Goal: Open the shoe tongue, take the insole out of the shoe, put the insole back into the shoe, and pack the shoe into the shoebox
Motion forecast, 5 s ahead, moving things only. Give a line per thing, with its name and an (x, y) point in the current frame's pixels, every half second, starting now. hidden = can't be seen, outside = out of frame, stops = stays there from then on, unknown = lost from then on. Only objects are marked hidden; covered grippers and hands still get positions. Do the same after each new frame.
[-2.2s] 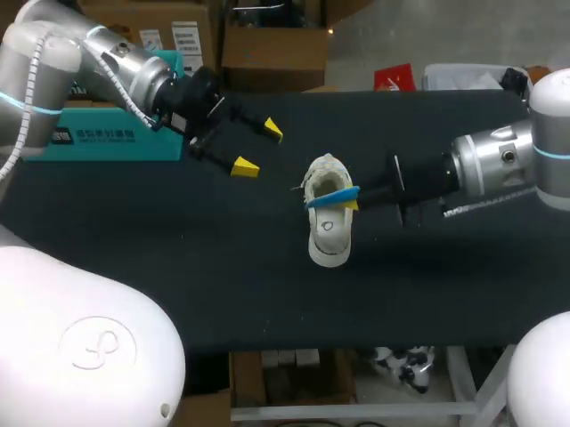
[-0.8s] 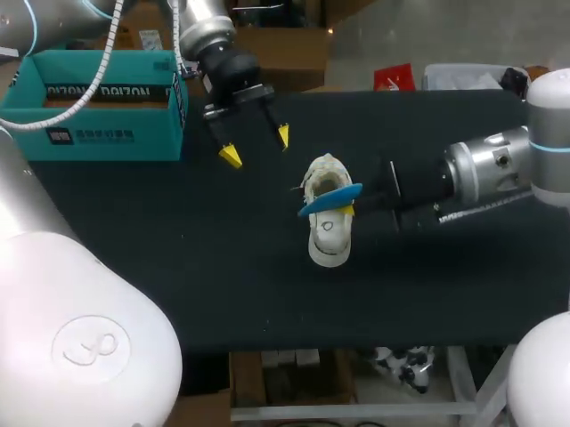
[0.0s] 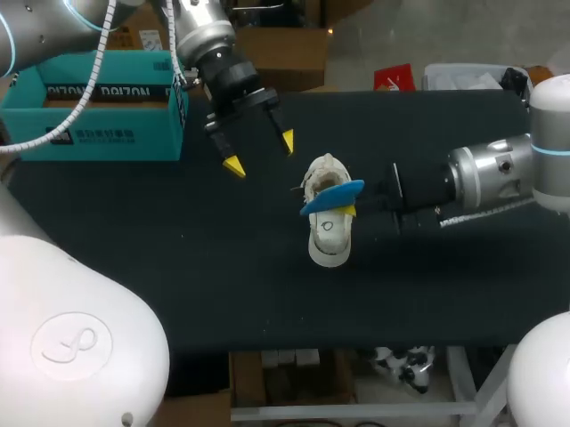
blue and beige insole: (332, 198) (331, 201) (328, 198) (326, 202) (324, 205) (324, 207) (330, 217) (330, 215) (330, 215) (327, 213) (324, 212)
robot's left gripper: (266, 156) (263, 171) (274, 188) (294, 205) (301, 209) (308, 208) (315, 211) (319, 202) (320, 200) (315, 204) (314, 202)
robot's right gripper: (340, 208) (342, 211) (339, 204) (336, 215) (336, 215) (335, 215) (339, 222) (340, 223) (339, 225) (342, 223) (338, 220)

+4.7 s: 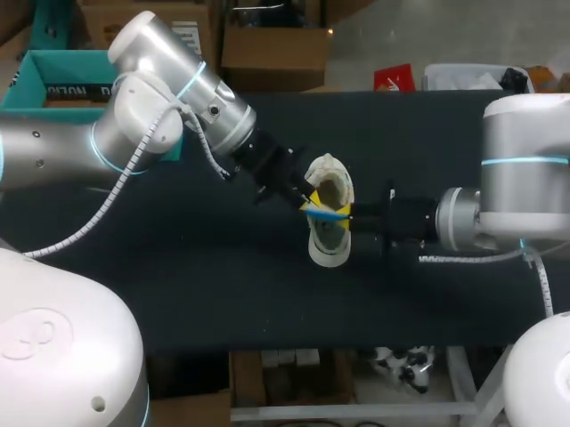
robot's left gripper: (315, 203) (313, 202) (313, 200) (309, 206) (314, 209) (317, 206) (320, 206) (315, 211) (317, 215) stops

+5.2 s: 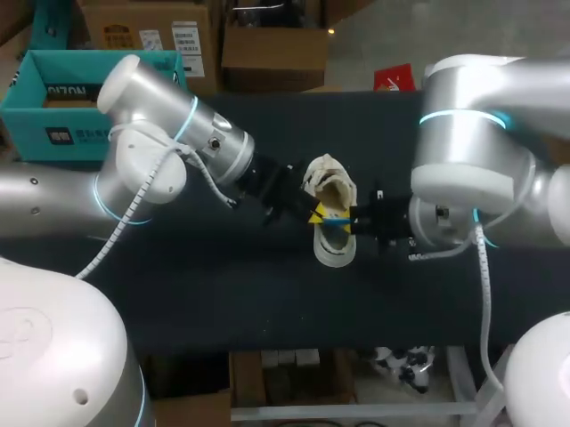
robot's left gripper: (321, 214) (320, 213) (318, 208) (299, 197) (275, 180) (255, 176) (258, 180) (258, 183) (262, 187) stops
robot's right gripper: (348, 224) (343, 222) (343, 229) (337, 224) (333, 233) (334, 241) (346, 215) (368, 205) (377, 193) (377, 187) (392, 181)

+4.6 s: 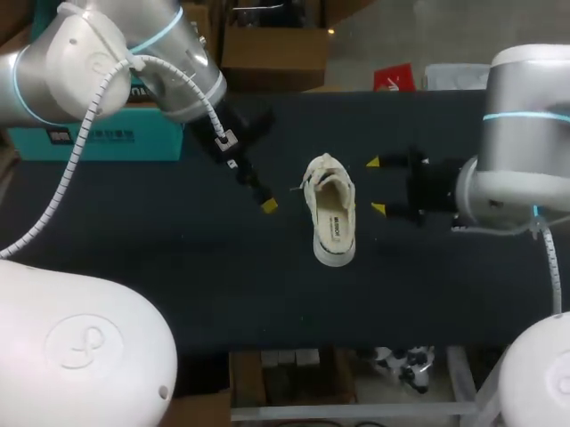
black and white canvas shoe: (331, 210) (331, 210) (331, 210) (331, 210) (331, 210) (331, 210) (331, 210) (328, 209) (305, 193) (284, 154) (245, 117)
blue and beige insole: (332, 213) (332, 213) (332, 213) (332, 213) (332, 213) (332, 213) (332, 213) (329, 212) (304, 196) (283, 157) (245, 121)
robot's left gripper: (261, 188) (263, 190) (273, 197) (285, 205) (298, 206) (302, 202) (307, 196) (311, 193) (294, 173) (273, 134) (224, 88)
robot's right gripper: (378, 187) (395, 179) (400, 172) (403, 172) (409, 170) (410, 171) (411, 172) (410, 171) (404, 168) (397, 150) (372, 134)

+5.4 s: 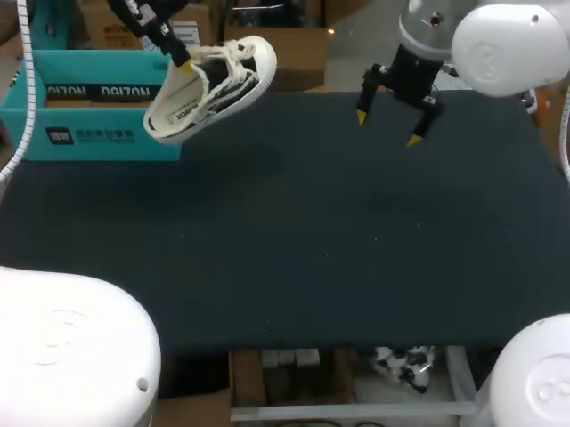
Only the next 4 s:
black and white canvas shoe: (210, 90) (163, 73) (117, 56) (86, 52) (82, 74) (91, 87) (99, 97) (102, 103) (103, 106)
blue and beige insole: (210, 93) (163, 78) (117, 62) (86, 58) (82, 79) (91, 93) (99, 103) (102, 109) (103, 111)
robot's left gripper: (191, 63) (154, 53) (99, 27) (69, 23) (69, 42) (80, 60) (87, 78) (96, 87) (92, 69)
robot's right gripper: (390, 129) (396, 119) (394, 116) (397, 113) (405, 115) (413, 116) (421, 128) stops

